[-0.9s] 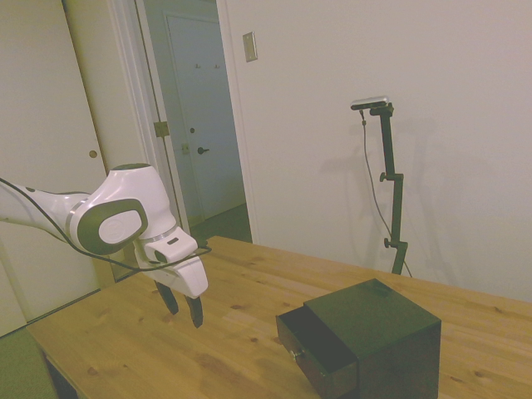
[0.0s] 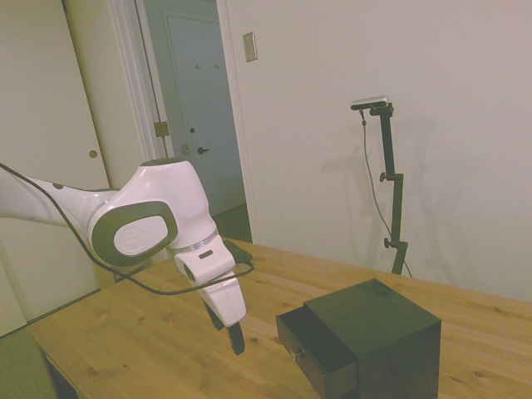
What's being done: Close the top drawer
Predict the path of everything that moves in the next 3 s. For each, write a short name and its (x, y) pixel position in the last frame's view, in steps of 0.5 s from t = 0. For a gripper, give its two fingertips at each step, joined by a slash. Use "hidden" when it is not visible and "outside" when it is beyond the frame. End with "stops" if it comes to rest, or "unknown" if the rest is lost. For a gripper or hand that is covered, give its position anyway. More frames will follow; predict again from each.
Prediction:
dark drawer with metal knob: (327, 342) (327, 342) (327, 342) (329, 341) (339, 337) (350, 333) (358, 330)
gripper: (235, 350)/(217, 328) (256, 354)/(239, 330) (250, 354)/(238, 334) (256, 356)/(251, 346) (287, 345)/(286, 344) (308, 337)/(308, 337) (318, 338)/(318, 338)

